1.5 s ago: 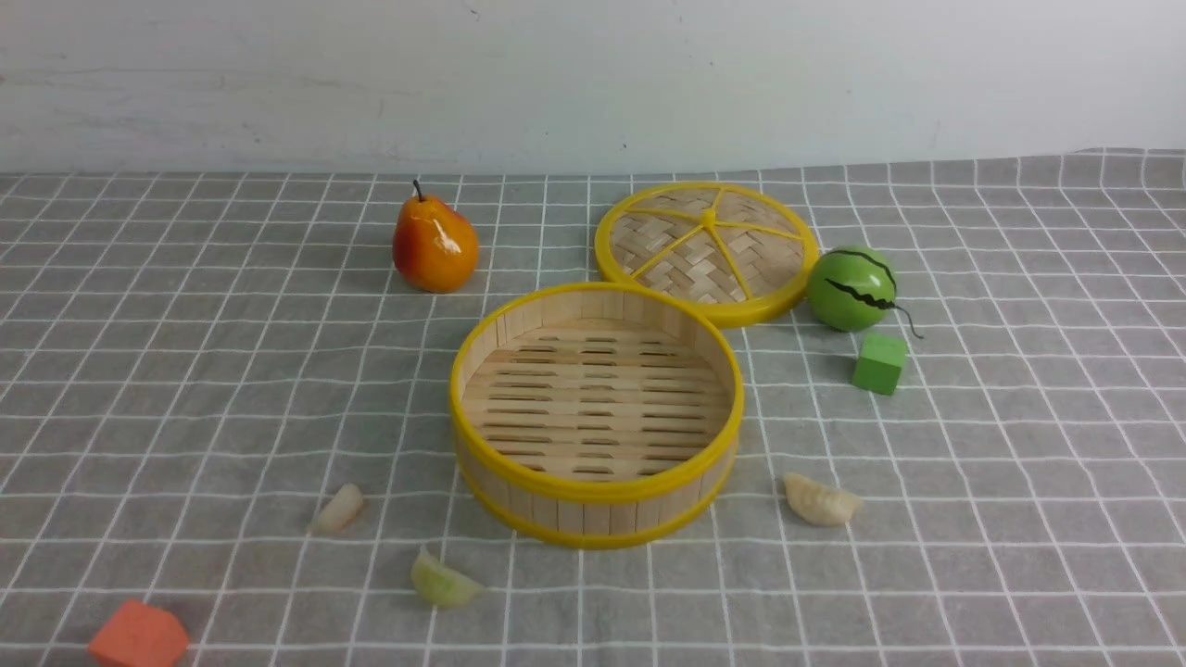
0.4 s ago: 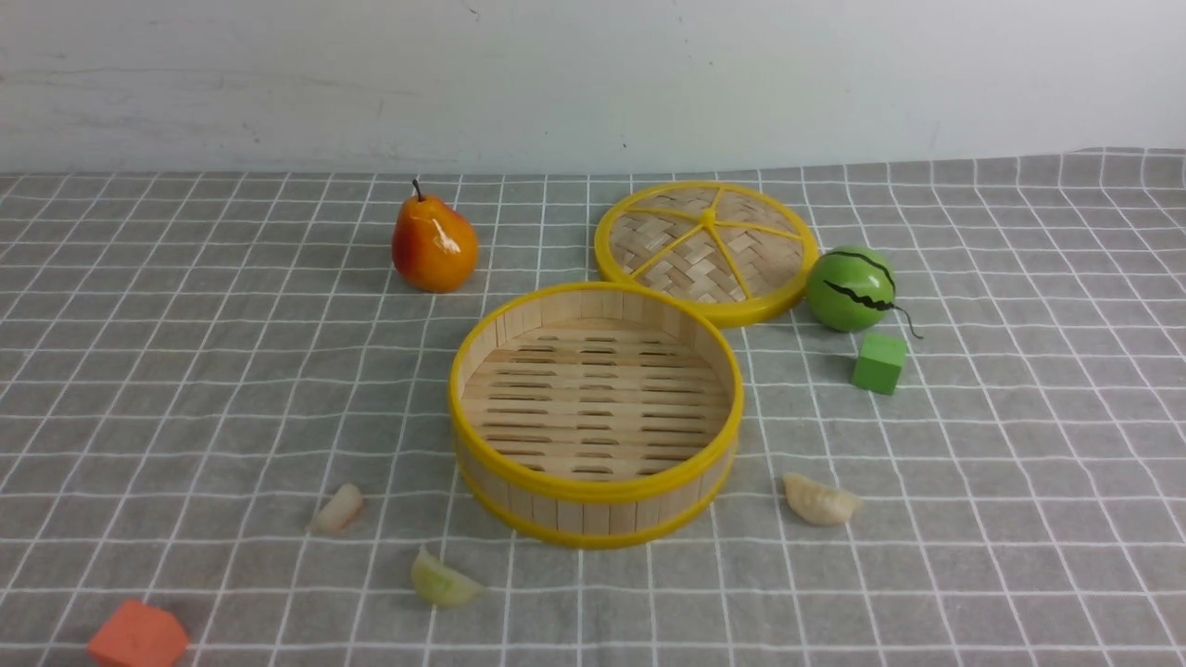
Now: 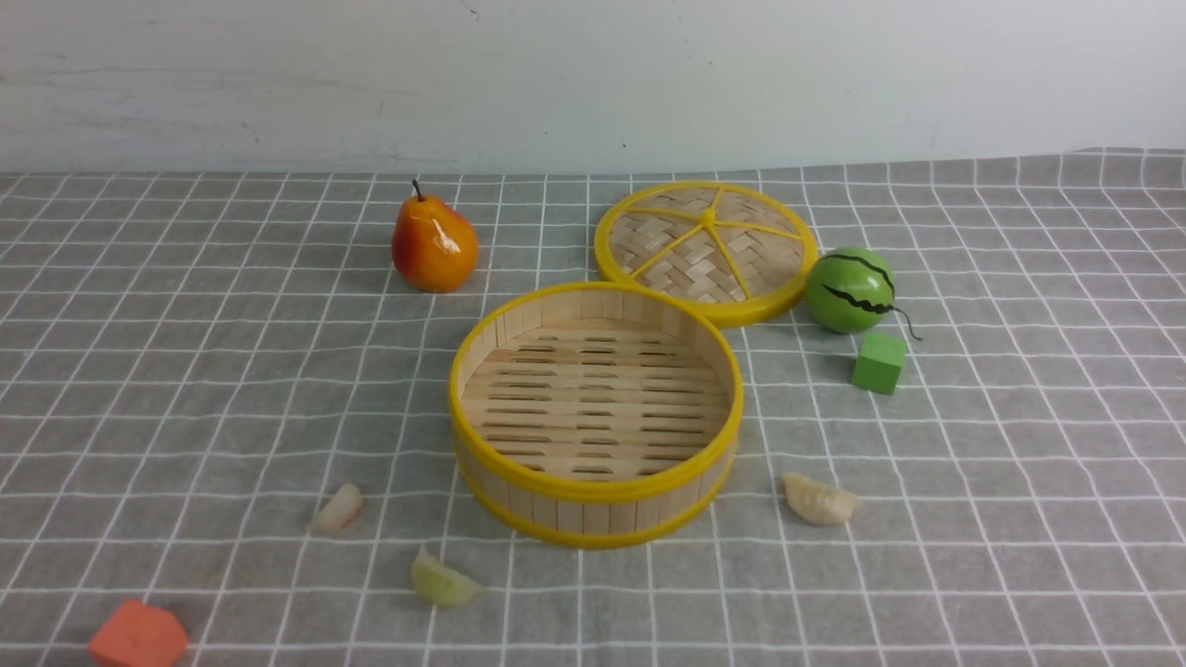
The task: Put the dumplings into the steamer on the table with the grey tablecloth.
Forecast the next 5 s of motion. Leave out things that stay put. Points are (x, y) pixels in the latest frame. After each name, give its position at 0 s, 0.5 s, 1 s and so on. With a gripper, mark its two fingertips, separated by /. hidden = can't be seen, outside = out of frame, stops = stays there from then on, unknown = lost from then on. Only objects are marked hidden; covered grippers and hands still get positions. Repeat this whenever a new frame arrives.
pinkish-white dumpling: (339, 508) (339, 508) (339, 508) (339, 508) (339, 508) (339, 511) (382, 440) (488, 390) (572, 387) stops
robot's left gripper: outside (35, 663)/(20, 627) (37, 628)/(41, 609) (55, 560)/(55, 560) (299, 465)/(362, 472) (309, 503)/(382, 510) (342, 502)/(370, 505) (589, 347)/(618, 349) (551, 392)/(600, 398) (432, 249)/(527, 261) (362, 582)/(457, 581)
robot's right gripper: outside outside outside (1114, 517)/(1115, 517) (991, 632)/(993, 631) (983, 613)/(985, 611) (988, 608)/(991, 605) (987, 608)/(991, 604) (979, 615)/(984, 610) (977, 616)/(983, 610) (970, 618)/(977, 612)

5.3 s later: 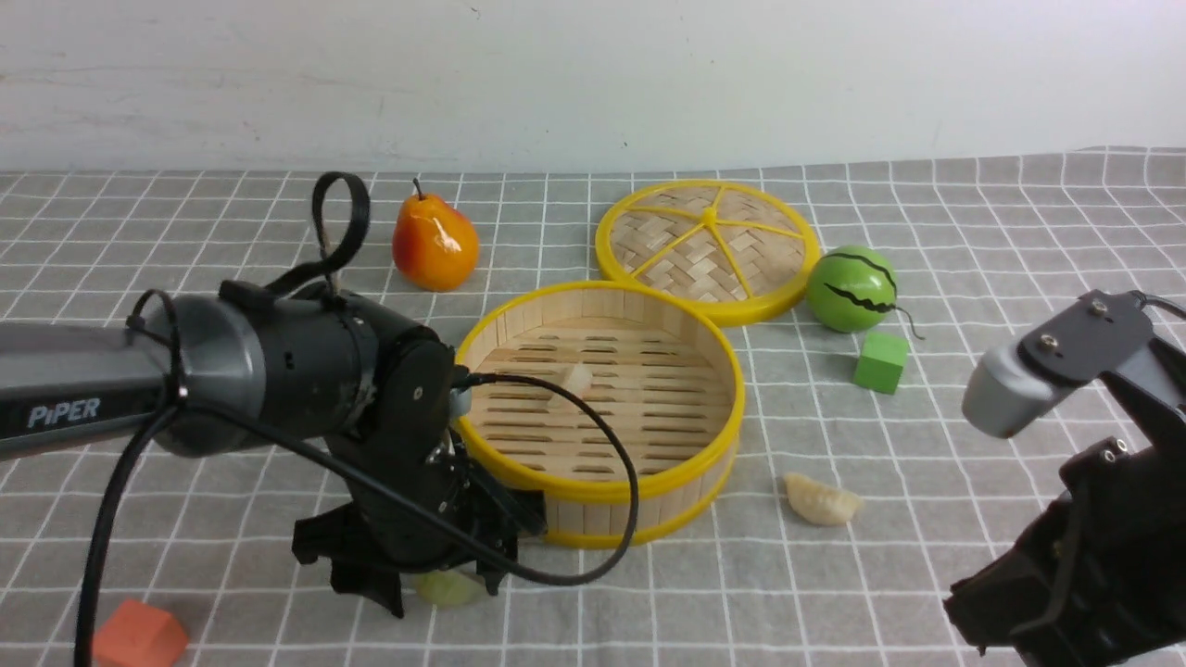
pale green dumpling: (447, 584) (444, 565) (441, 549) (439, 546) (458, 500) (481, 445) (505, 389) (519, 381) stops
beige dumpling: (819, 500) (819, 500) (819, 500) (819, 500) (819, 500) (819, 500) (819, 500) (819, 500) (819, 500) (826, 500) (768, 367)
robot's left gripper: (408, 594)/(495, 584) (434, 595)/(464, 592) (415, 551)/(415, 551) (374, 500)/(436, 492) (393, 549)/(452, 545) (414, 426)/(446, 429) (503, 357)/(530, 361) (491, 350)/(548, 360) (419, 8)/(430, 8) (263, 243)/(263, 243) (13, 501)/(14, 501)
robot's right gripper: (957, 620)/(965, 613) (954, 623)/(962, 614) (953, 623)/(962, 613) (952, 624)/(962, 613) (951, 621)/(961, 611) (954, 621)/(965, 609) (963, 620)/(975, 607) (935, 566)/(947, 554) (820, 427)/(841, 408) (796, 522)/(825, 478) (767, 384)/(787, 368)

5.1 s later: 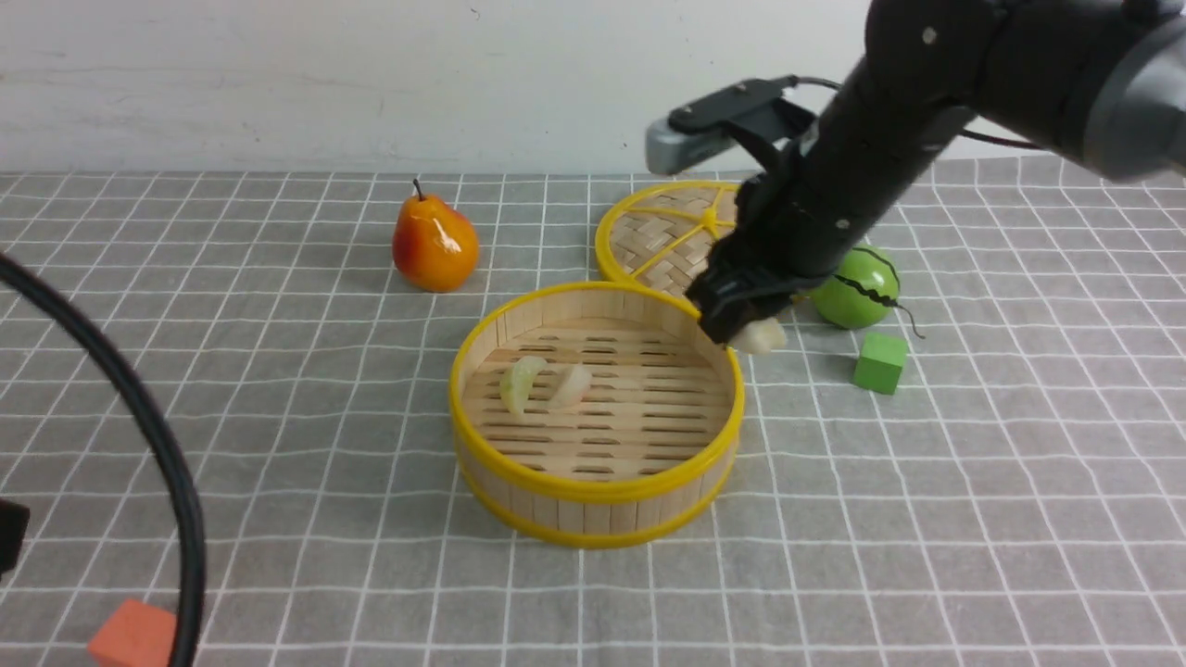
beige dumpling: (752, 333) (657, 400) (621, 425) stops
robot's left gripper: outside (2, 579)/(2, 579) outside outside outside outside stops
robot's right gripper: (711, 336)/(733, 321) (590, 425)/(608, 405) (614, 407)/(664, 366) (663, 261)/(665, 259) (942, 340)/(943, 339) (1028, 486)/(1030, 483) (1043, 499)/(1043, 499) outside outside outside outside

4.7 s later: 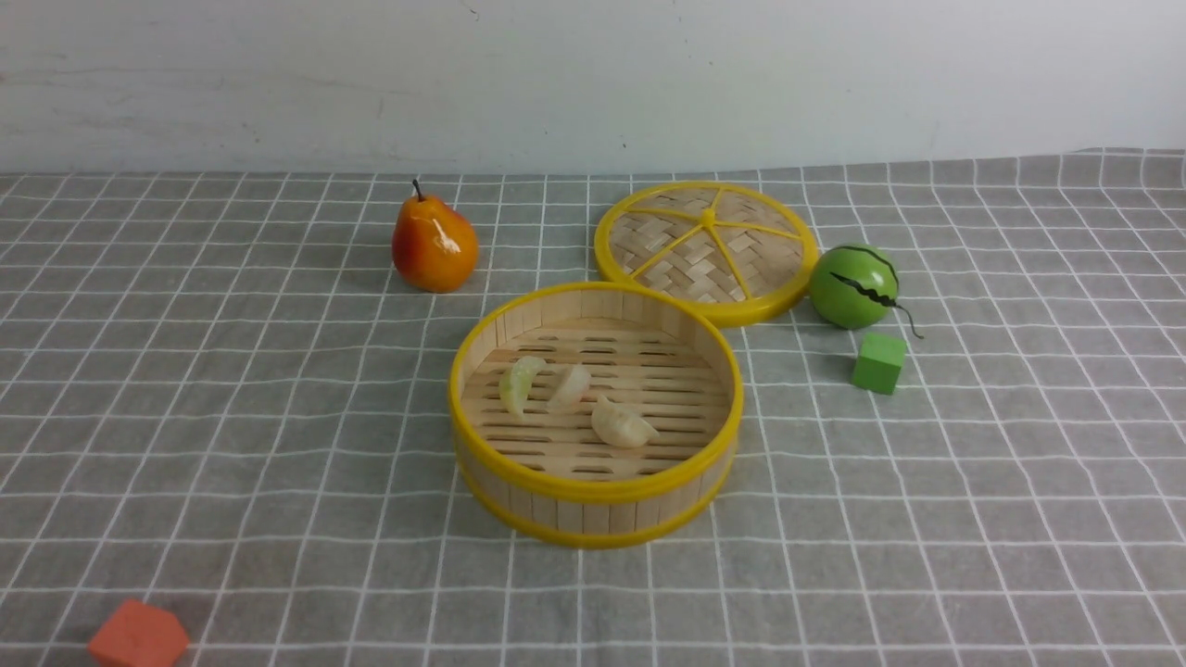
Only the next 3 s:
robot's left gripper: outside outside (22, 584)/(22, 584) outside outside stops

